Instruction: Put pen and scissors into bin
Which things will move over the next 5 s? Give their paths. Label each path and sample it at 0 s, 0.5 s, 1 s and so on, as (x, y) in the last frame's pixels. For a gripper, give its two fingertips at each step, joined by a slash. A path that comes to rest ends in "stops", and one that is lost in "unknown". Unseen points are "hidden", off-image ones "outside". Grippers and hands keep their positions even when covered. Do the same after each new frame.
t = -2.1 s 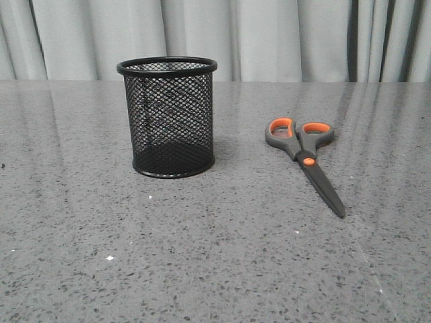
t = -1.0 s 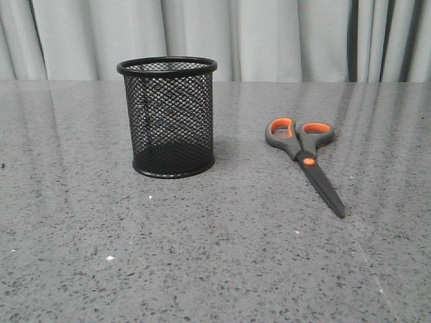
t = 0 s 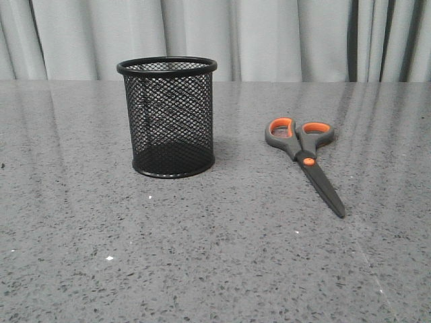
robot's left gripper: outside outside outside outside outside outside outside outside outside outside/(1, 154) outside/(1, 154)

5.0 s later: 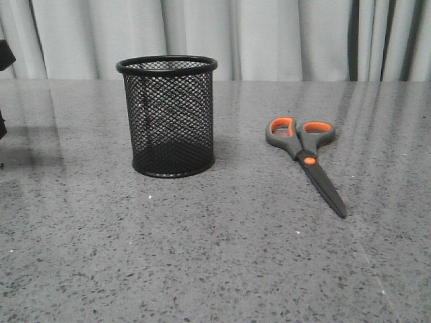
pink pen: hidden hidden hidden (6, 117) (35, 15) (151, 14) (189, 41) (188, 50) (184, 64) (181, 80) (177, 95)
robot's left gripper: outside/(1, 154) outside/(4, 167) outside/(5, 170) outside outside outside (208, 39)/(216, 39) (205, 51)/(213, 51) (201, 51)/(217, 51) outside outside

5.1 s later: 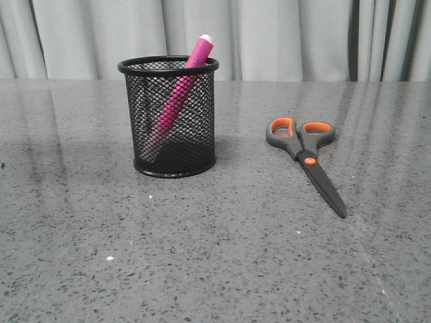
grey and orange scissors: (307, 157) (307, 157) (307, 157) (307, 157) (307, 157) (307, 157) (310, 155) (323, 89) (315, 24) (239, 10) (178, 17)
robot's right gripper: outside outside outside (355, 94)/(395, 95) (299, 130)/(337, 127) (289, 147)/(326, 144) (291, 151)/(320, 148) (307, 120)/(325, 117) outside outside outside

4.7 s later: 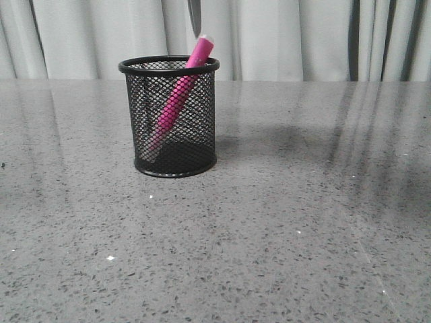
grey and orange scissors: (195, 11) (167, 22) (166, 38) (169, 55) (165, 66) (160, 71) (154, 75) stops
robot's right gripper: outside outside (150, 5)/(169, 9) (152, 19)/(171, 22) (150, 43)/(169, 44) (150, 43)/(169, 44) (142, 40)/(175, 43) outside outside outside outside

